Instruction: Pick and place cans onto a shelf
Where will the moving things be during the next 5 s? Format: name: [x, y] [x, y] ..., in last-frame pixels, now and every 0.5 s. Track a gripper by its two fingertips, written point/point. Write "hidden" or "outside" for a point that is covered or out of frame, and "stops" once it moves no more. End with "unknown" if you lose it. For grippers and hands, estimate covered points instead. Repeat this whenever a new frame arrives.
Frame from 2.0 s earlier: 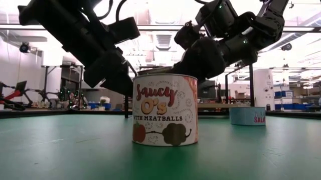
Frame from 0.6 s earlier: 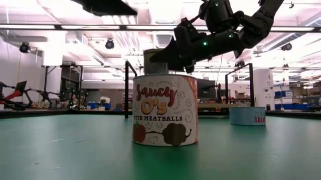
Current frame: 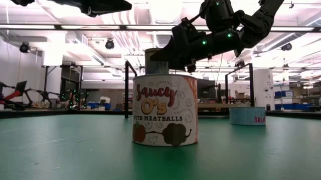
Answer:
dark green can: [157, 64] [158, 65] [160, 66] [163, 67] [164, 69] [160, 73] [155, 81] [150, 87] [149, 87] stops
robot's left gripper: [129, 15]/[129, 15] [129, 15]/[129, 15] [129, 16]/[129, 16] [130, 16]/[130, 16] [128, 18]/[128, 18] [112, 25]/[112, 25] [107, 23]/[107, 23] stops
robot's right gripper: [154, 58]/[160, 64] [154, 59]/[160, 64] [156, 58]/[162, 63] [157, 60]/[163, 65] [162, 64]/[169, 68] [160, 66]/[168, 71] [150, 74]/[160, 78] [146, 84]/[158, 87] [148, 73]/[159, 79] [167, 72]/[171, 76] [152, 87]/[152, 87]

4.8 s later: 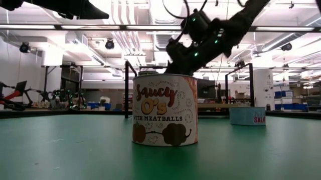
robot's left gripper: [107, 23]/[107, 23] [108, 24]/[108, 24] [106, 32]/[106, 32] [105, 42]/[105, 42] [105, 41]/[105, 41] [105, 41]/[105, 41] [106, 37]/[106, 37] [43, 52]/[43, 52] outside outside outside
robot's right gripper: [156, 85]/[157, 85] [151, 88]/[151, 88] [162, 55]/[162, 55] [150, 56]/[150, 56] [145, 70]/[145, 70] [147, 71]/[147, 71] [146, 41]/[146, 41] [170, 10]/[170, 10] [177, 1]/[177, 1] [179, 4]/[179, 4] [180, 7]/[180, 7]

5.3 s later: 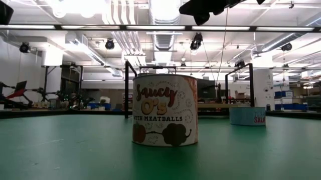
light green can: hidden hidden [100, 27] [156, 26] [169, 51] [182, 77] [182, 84] [182, 89] stops
robot's left gripper: outside outside [98, 35]/[116, 20] [149, 26]/[164, 17] [171, 37]/[185, 34] [177, 66]/[191, 67] [179, 74]/[193, 73] [178, 78]/[193, 77] [179, 71]/[193, 71] [187, 60]/[194, 65] [168, 34]/[173, 32]
robot's right gripper: [180, 8]/[180, 8] [184, 13]/[184, 13] [212, 12]/[212, 12] [226, 3]/[226, 3] outside outside outside outside outside [235, 4]/[235, 4] [215, 40]/[215, 40]

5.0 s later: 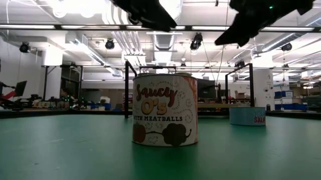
robot's left gripper: [168, 34]/[173, 32] [144, 16]/[145, 15] [142, 15]/[142, 15] [143, 15]/[143, 15] [143, 16]/[143, 16] [143, 17]/[143, 17] [143, 17]/[143, 17] [143, 17]/[143, 17] [140, 32]/[140, 32] [138, 18]/[137, 18] [139, 11]/[139, 11]
robot's right gripper: [215, 40]/[215, 40] [194, 63]/[194, 63] [187, 78]/[187, 78] [189, 78]/[189, 78] [186, 83]/[186, 83] [176, 85]/[176, 85] [178, 86]/[178, 86] [177, 73]/[177, 73] [185, 28]/[185, 28] [300, 67]/[300, 67] outside

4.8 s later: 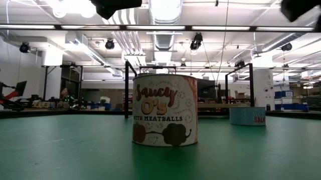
cherries can: hidden hidden hidden hidden hidden [320, 59] [250, 42] [206, 70] [196, 83] [192, 87] [192, 87]
green sliced peaches can: hidden hidden hidden hidden hidden [302, 111] [277, 110] [271, 110] stops
robot's right gripper: outside outside outside outside outside outside [239, 22]/[250, 37] [194, 71]/[204, 73] [183, 79]/[192, 81] [182, 75]/[191, 77] [199, 58]/[203, 61]

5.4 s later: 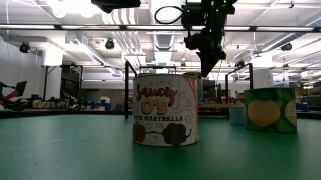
cherries can: [192, 87] [186, 88] [185, 88] [180, 88] stops
robot's right gripper: [202, 77]/[202, 77] [195, 78]/[195, 78] [195, 78]/[195, 78] [191, 76]/[191, 76] [189, 75]/[189, 75] [189, 72]/[189, 72] [189, 34]/[189, 34] [268, 51]/[268, 52] [290, 69]/[276, 76] [304, 92]/[272, 96] [284, 104]/[259, 102]

